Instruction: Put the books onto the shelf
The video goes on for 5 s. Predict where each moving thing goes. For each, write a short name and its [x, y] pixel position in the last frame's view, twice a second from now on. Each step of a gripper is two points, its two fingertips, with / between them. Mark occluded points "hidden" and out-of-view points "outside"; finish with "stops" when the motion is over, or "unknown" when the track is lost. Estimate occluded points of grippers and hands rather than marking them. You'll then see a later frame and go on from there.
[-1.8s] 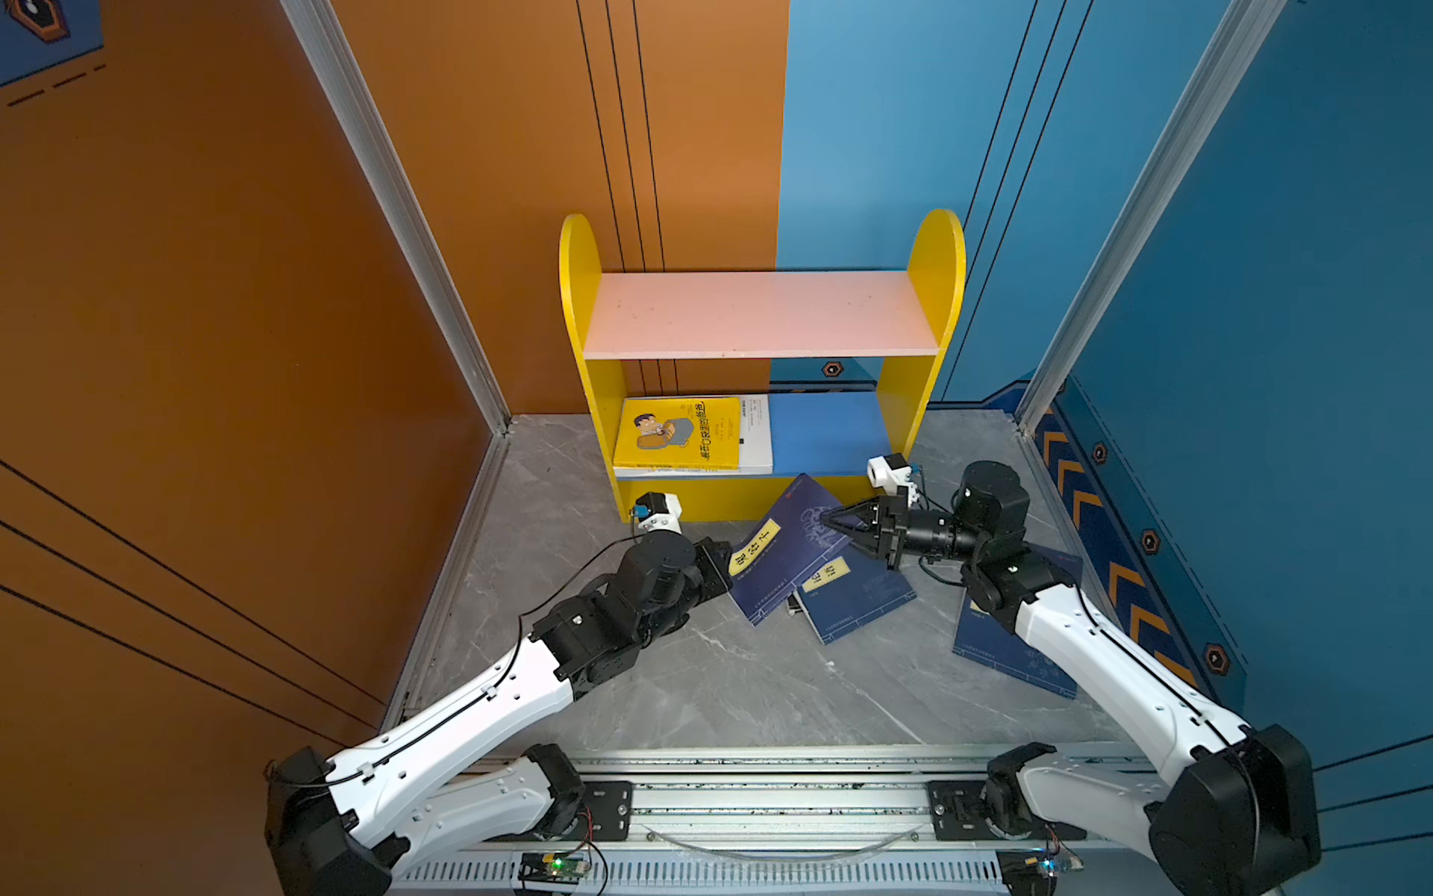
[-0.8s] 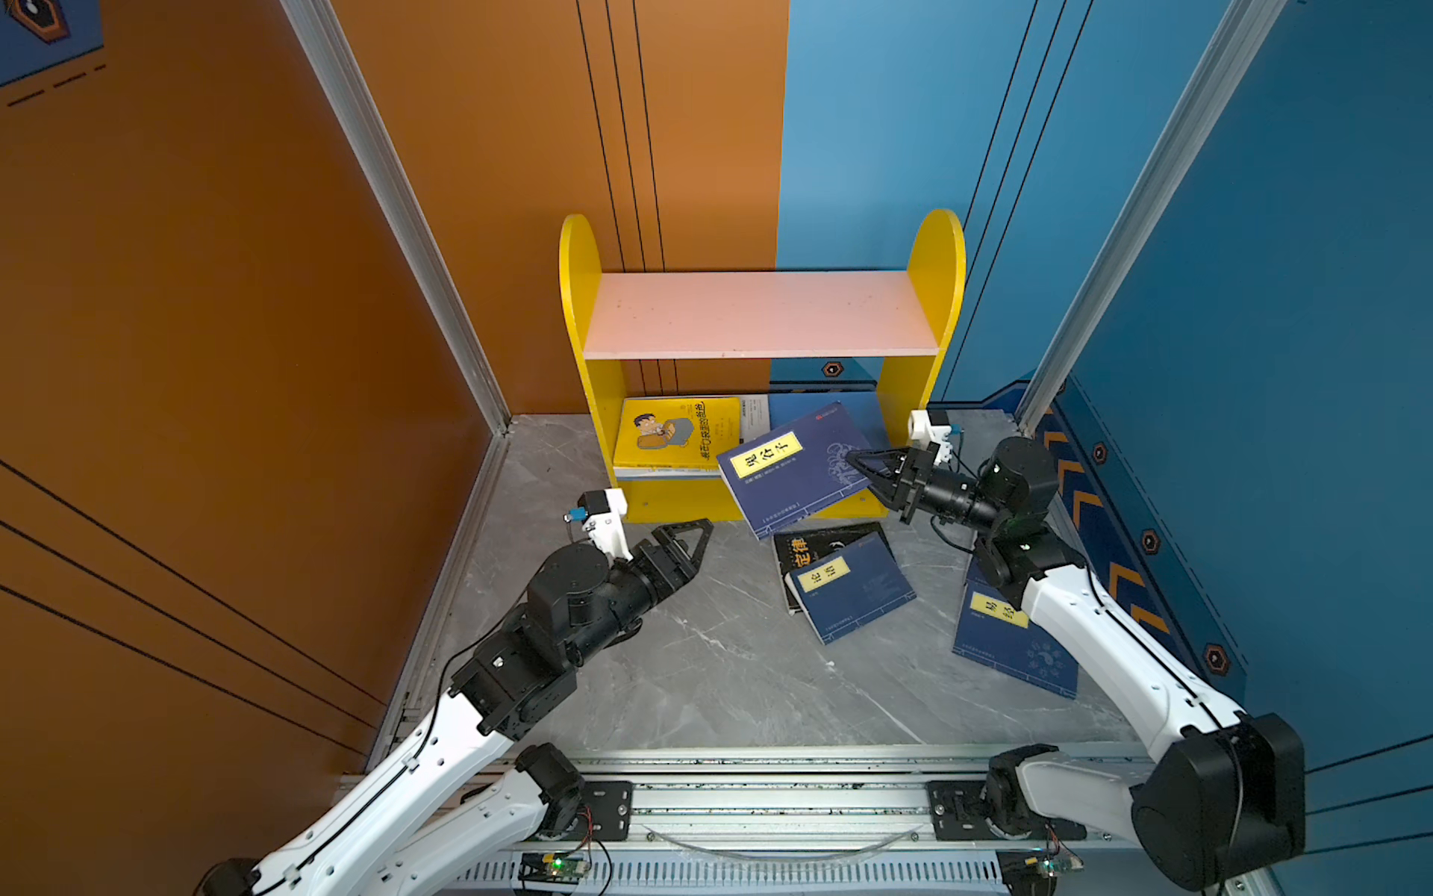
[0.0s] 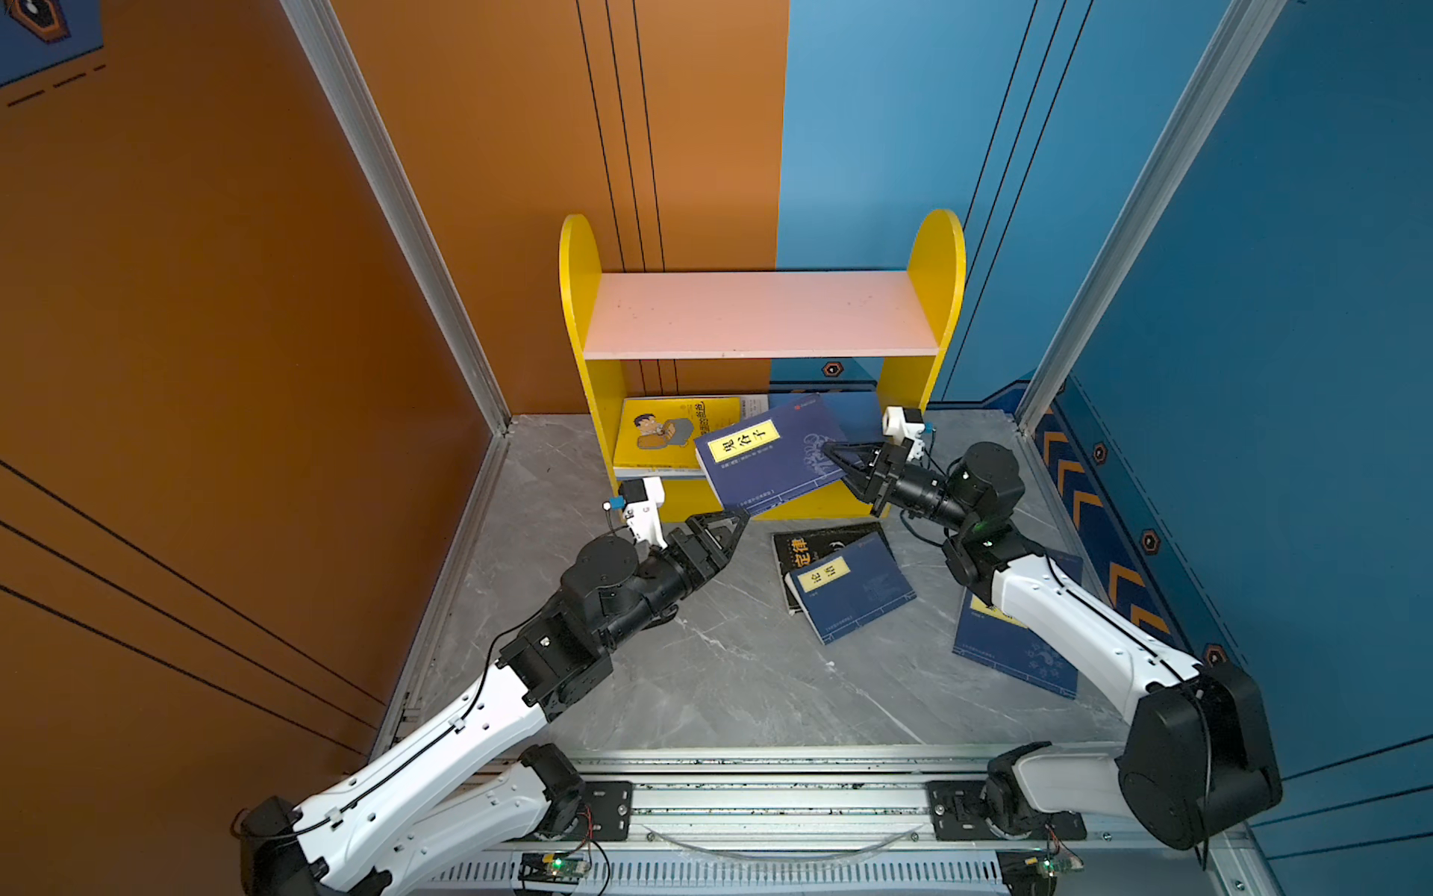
purple-navy book with yellow label: [777, 457] [775, 466] [751, 465] [718, 450] [708, 440] [712, 436] [712, 425] [712, 419] [709, 414] [697, 403] [685, 392]
robot's left gripper: [729, 530]/[747, 513] [730, 522]/[734, 519] [709, 508]/[716, 500] [676, 472]/[677, 468] [671, 451]/[672, 448] [676, 446]/[677, 443] [675, 437]/[675, 434] [672, 430]/[673, 427] [670, 433]/[673, 418] [603, 443]/[626, 411] [557, 509]/[587, 470]
robot's right gripper: [823, 448]/[821, 452] [825, 460]/[824, 464] [802, 454]/[800, 459] [764, 444]/[762, 459] [741, 444]/[741, 457] [747, 450]/[749, 462] [755, 450]/[756, 458] [757, 452]/[759, 464] [759, 453]/[760, 456] [754, 444]/[755, 447] [719, 431]/[721, 434]

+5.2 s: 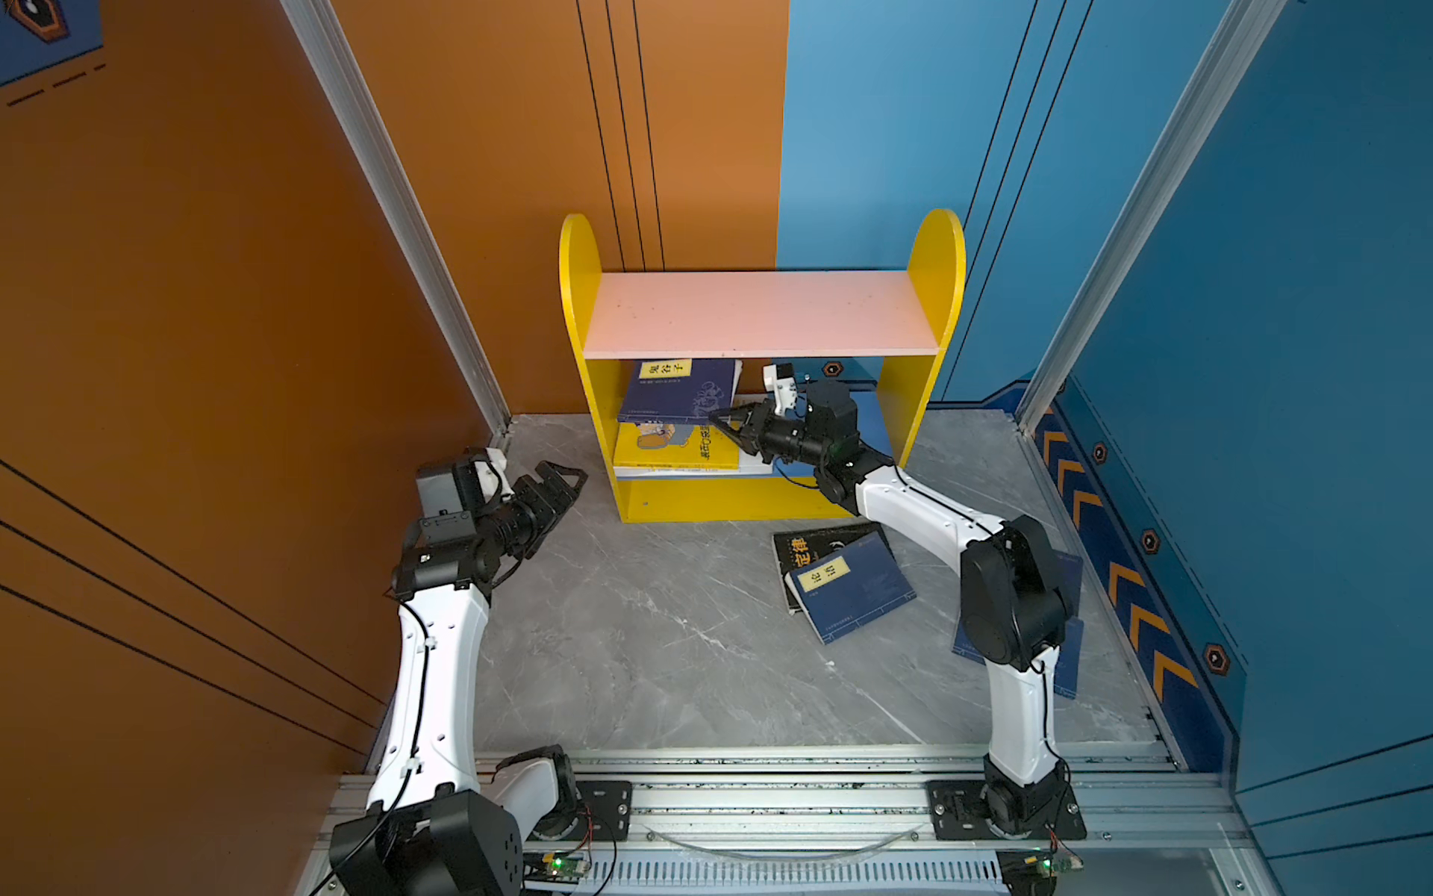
purple-navy book with yellow label: [681, 388] [683, 408] [683, 417] [676, 423] stops
robot's left gripper: [554, 515]/[584, 475] [550, 522]/[579, 482] [553, 524]/[582, 484] [584, 525]/[614, 487] [589, 505]/[616, 465] [599, 495]/[627, 455] stops
robot's right gripper: [711, 416]/[713, 418] [713, 434]/[715, 436] [715, 444]/[717, 446] [712, 447]/[714, 450] [706, 447]/[708, 449] [703, 449]/[705, 451] [702, 446]/[704, 448] [702, 447]/[704, 449] [703, 447]/[708, 453] [721, 440]/[729, 448] [720, 438]/[730, 444]

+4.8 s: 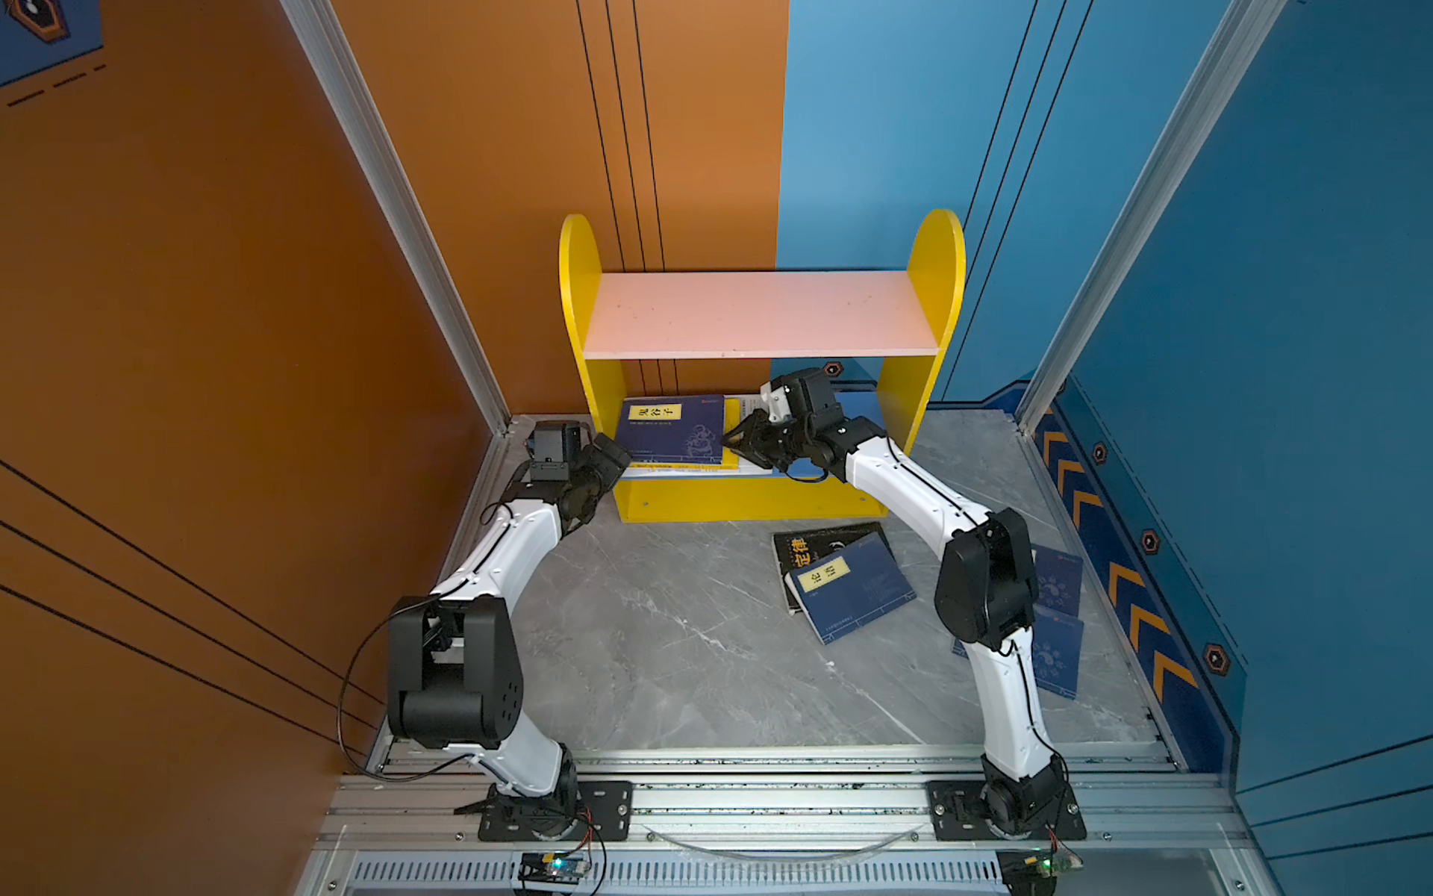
robot's left gripper: [596, 493]/[624, 451] [596, 494]/[625, 452] [596, 493]/[624, 450] [596, 495]/[624, 452] [597, 501]/[625, 458] [594, 500]/[621, 457] [599, 476]/[625, 433] [604, 498]/[634, 458] [651, 555]/[691, 520] [716, 606]/[764, 580] [773, 612]/[821, 590]
robot's right gripper: [723, 440]/[732, 447] [717, 436]/[733, 445] [732, 437]/[746, 444] [730, 440]/[741, 446] [730, 439]/[736, 442] [725, 434]/[736, 441] [739, 426]/[762, 436] [764, 441]/[808, 455] [805, 480]/[854, 489] [875, 546]/[922, 564] [882, 558]/[926, 583]

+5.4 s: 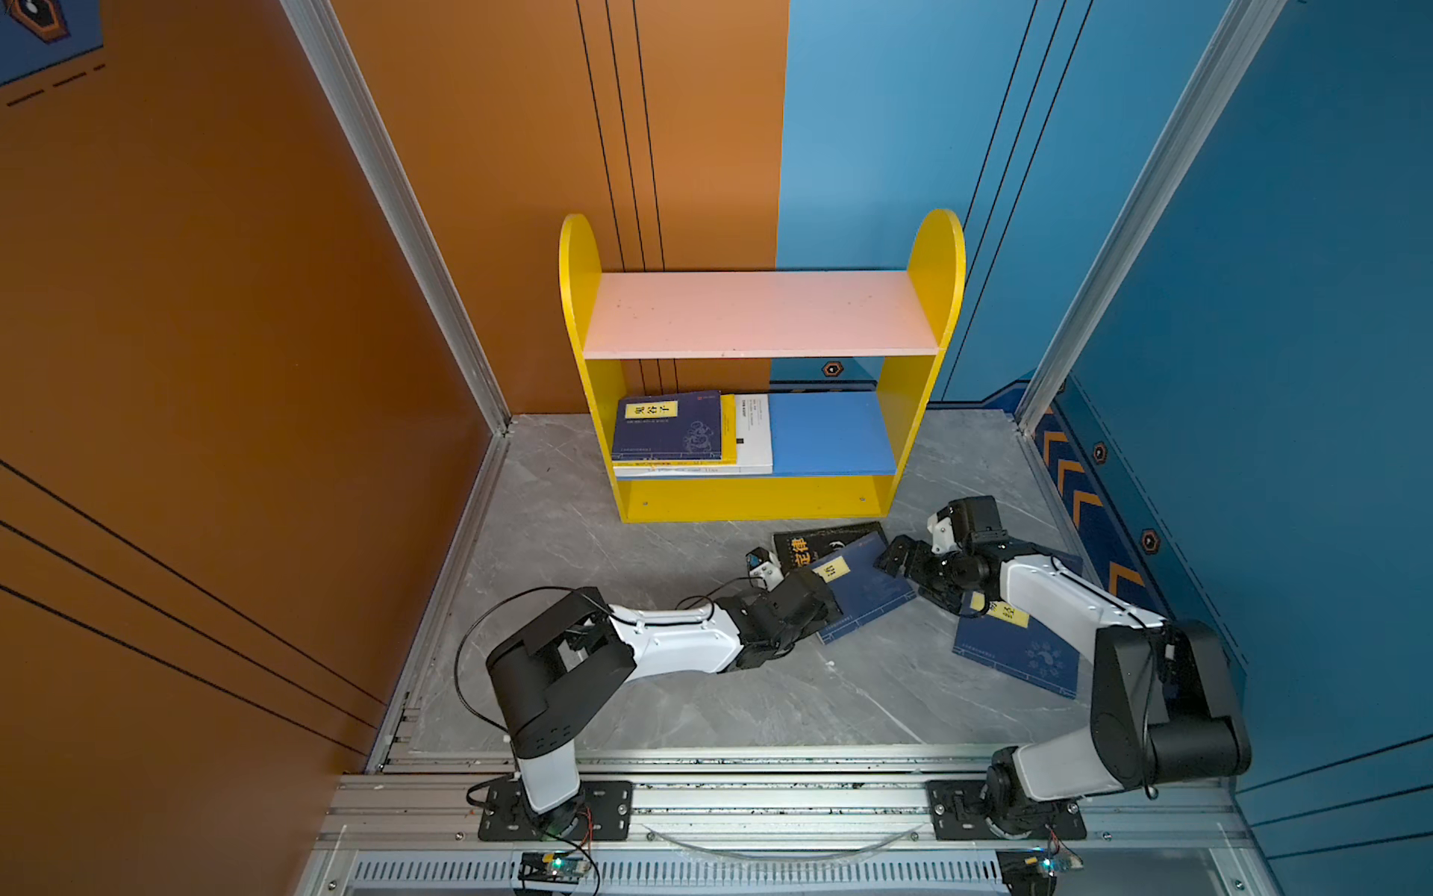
blue book with yellow label: [855, 587] [855, 585] [851, 582] [846, 573] [844, 571] [824, 556] [781, 523] [744, 494] [717, 468] [690, 442] [688, 439]
robot's left gripper: [787, 622]/[834, 597] [807, 624]/[851, 597] [816, 617]/[849, 598] [837, 597]/[860, 586] [832, 600]/[847, 593] [836, 592]/[840, 589] [808, 571]/[812, 569] [701, 509]/[704, 506] [682, 484]/[684, 480] [670, 466]/[671, 463] [671, 467]/[671, 464]
robot's right gripper: [876, 565]/[918, 591] [871, 567]/[909, 590] [870, 571]/[902, 590] [865, 577]/[894, 595] [866, 578]/[892, 595] [867, 566]/[896, 585] [871, 524]/[899, 553] [839, 488]/[853, 518] [772, 461]/[781, 492] [747, 459]/[750, 479] [741, 457]/[743, 468]

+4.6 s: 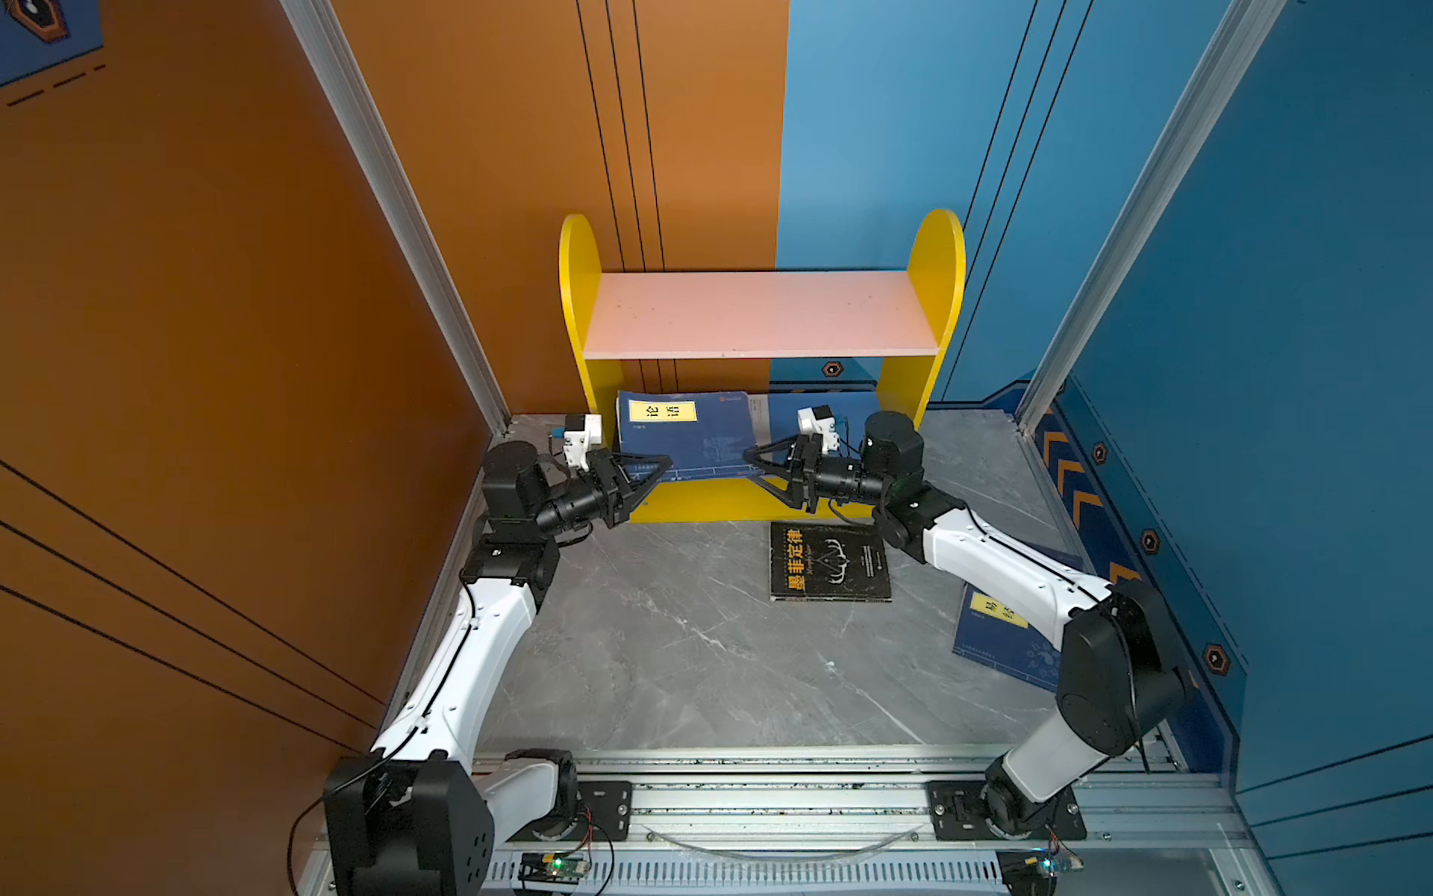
blue book with yellow label: [685, 437] [689, 439] [692, 442] [700, 434] [711, 414] [696, 406] [676, 406] stops
robot's left gripper: [670, 465]/[670, 462] [671, 467]/[671, 464] [671, 466]/[671, 463] [642, 471]/[654, 442] [561, 490]/[583, 449] [545, 511]/[574, 469] [539, 514]/[570, 472] [555, 513]/[587, 472] [557, 515]/[589, 474] [567, 506]/[599, 467] [593, 484]/[623, 444]
robot's right gripper: [745, 456]/[748, 474] [741, 458]/[743, 468] [741, 463]/[743, 469] [746, 456]/[747, 460] [751, 436]/[753, 439] [732, 426]/[734, 428] [710, 418]/[712, 420] [700, 424]/[703, 426] stops

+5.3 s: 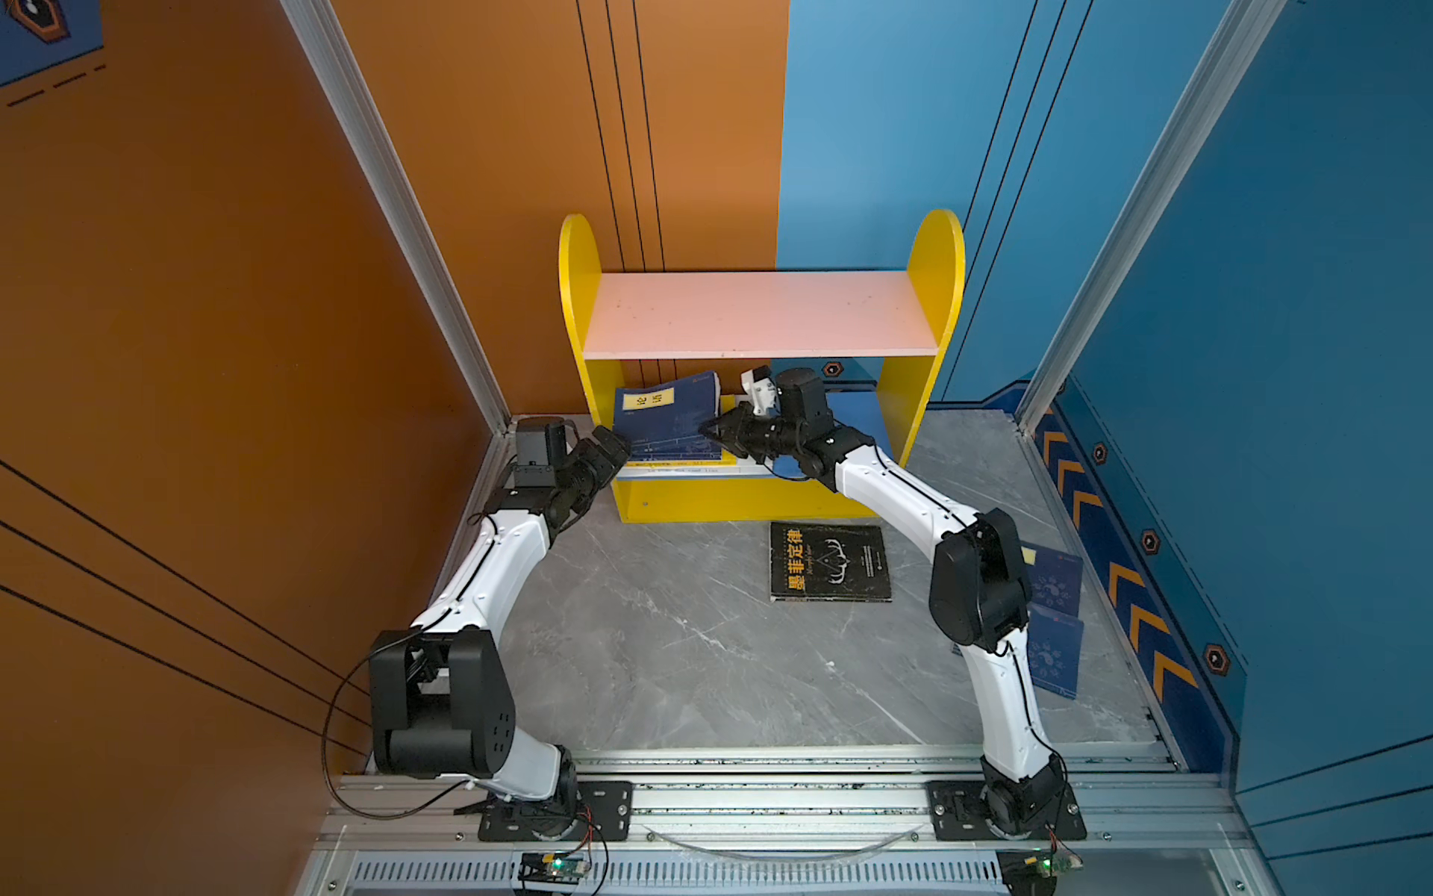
robot's left gripper: [598, 480]/[628, 441] [595, 489]/[626, 449] [593, 492]/[625, 452] [594, 491]/[625, 451] [595, 493]/[625, 452] [601, 482]/[630, 442] [606, 462]/[635, 424] [603, 464]/[631, 426] [600, 465]/[632, 430] [598, 497]/[634, 467] [621, 543]/[662, 518]
robot's right gripper: [700, 430]/[702, 432] [700, 431]/[703, 433] [708, 442]/[715, 447] [712, 434]/[716, 437] [721, 437]/[731, 443] [723, 433]/[728, 435] [720, 435]/[725, 437] [717, 435]/[723, 437] [719, 437]/[738, 444] [762, 462]/[796, 469] [813, 523]/[862, 536]

